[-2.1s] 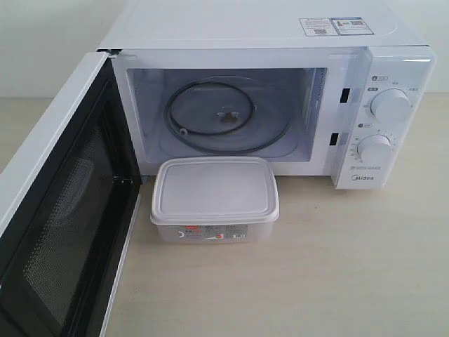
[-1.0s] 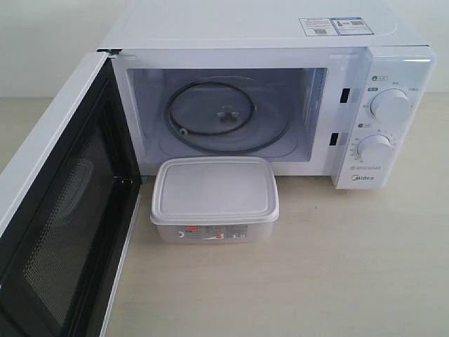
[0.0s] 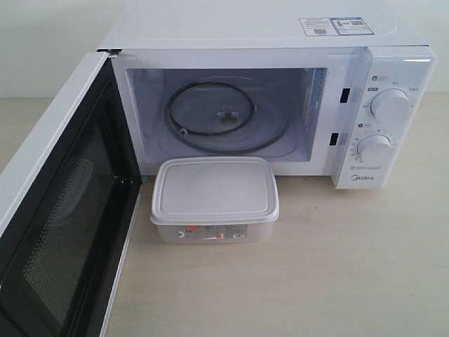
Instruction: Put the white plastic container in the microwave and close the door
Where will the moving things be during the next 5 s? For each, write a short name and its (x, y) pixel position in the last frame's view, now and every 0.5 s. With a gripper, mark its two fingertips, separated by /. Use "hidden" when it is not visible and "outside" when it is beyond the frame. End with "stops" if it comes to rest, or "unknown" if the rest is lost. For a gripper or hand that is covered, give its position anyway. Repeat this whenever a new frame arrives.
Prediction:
robot's right gripper: outside outside outside outside outside outside outside (287, 191)/(287, 190) (299, 188)/(299, 188) (296, 181)/(296, 181) (284, 182)/(284, 182)

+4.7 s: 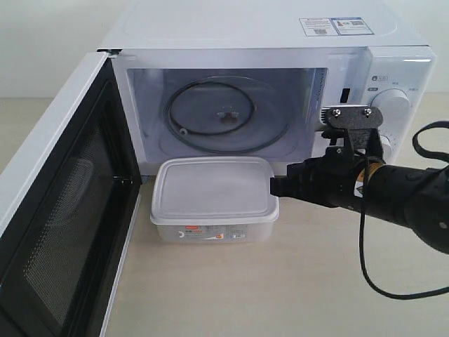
white plastic container: (215, 199) (207, 201) (199, 203) (194, 204) stops
robot's right gripper: (290, 173)/(290, 173) (285, 192)/(285, 192) (260, 221)/(260, 221) (271, 234)/(271, 234) (275, 185)/(275, 185) (264, 200)/(267, 200) (289, 189)/(289, 189) (274, 207)/(274, 207) (270, 206)/(273, 213) (267, 195)/(267, 195) (257, 181)/(277, 199)

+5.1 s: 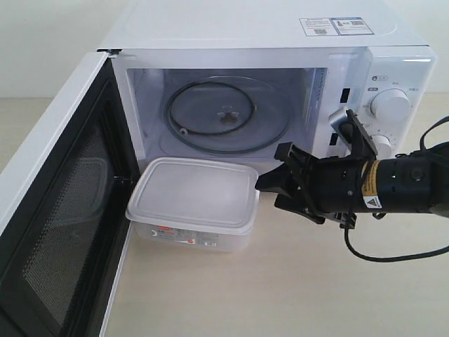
white plastic container: (194, 204) (193, 204) (191, 205) (194, 220) (203, 237) (214, 233) (225, 209) (248, 223) (261, 224) (262, 195) (262, 167)
robot's right gripper: (256, 182)/(276, 201) (244, 193)/(262, 211) (249, 203)/(253, 207) (254, 207)/(259, 211) (264, 234)/(269, 236) (289, 219)/(294, 222) (284, 217)/(287, 220) (309, 199)/(312, 203) (338, 248)/(342, 254) (336, 220)/(339, 227) (311, 198)/(313, 205)

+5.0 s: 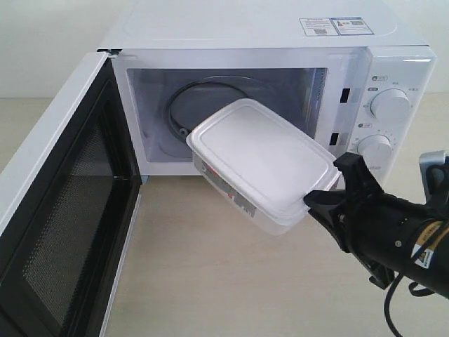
white plastic container: (262, 166) (248, 149) (235, 131) (222, 112) (217, 112) (218, 115) (218, 116) (218, 116) (223, 113) (231, 110) (235, 110)
robot's right gripper: (310, 197)/(312, 204) (264, 173)/(267, 180) (266, 160)/(268, 167) (244, 133)/(245, 140) (238, 117)/(240, 127) (237, 109)/(242, 128) (260, 124)/(261, 126) (228, 138)/(228, 138) (212, 142)/(212, 142) (240, 126)/(240, 126) (223, 127)/(223, 127)

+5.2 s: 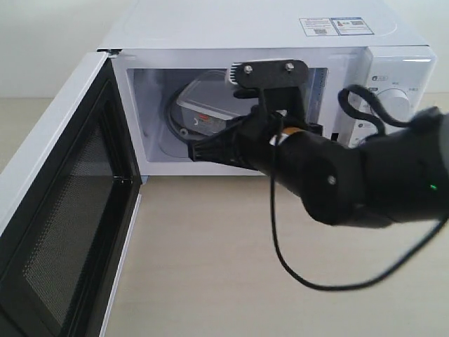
robot's right gripper: (228, 126)/(229, 126) (366, 178)/(366, 178) outside outside outside outside outside outside outside outside outside

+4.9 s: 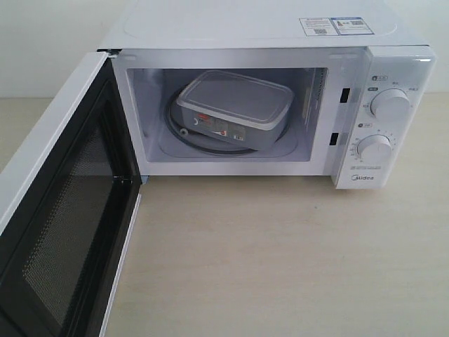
microwave door: (69, 209) (69, 209) (86, 216) (151, 214) (197, 193) (227, 168) (241, 144) (239, 125) stops
robot's left gripper: outside (3, 179)/(6, 180) (32, 186)/(34, 187) (113, 182)/(116, 183) (170, 156)/(173, 156) (192, 124)/(195, 124) (197, 108)/(199, 108) (203, 96)/(206, 96) (202, 91)/(205, 91) (200, 97)/(202, 98) (132, 117)/(135, 118)
robot's right gripper: outside outside outside outside (426, 80)/(426, 80) (412, 48)/(413, 48) (342, 134)/(342, 134) (324, 175)/(325, 175) (276, 203)/(276, 203) (286, 101)/(286, 101) (316, 98)/(317, 98)

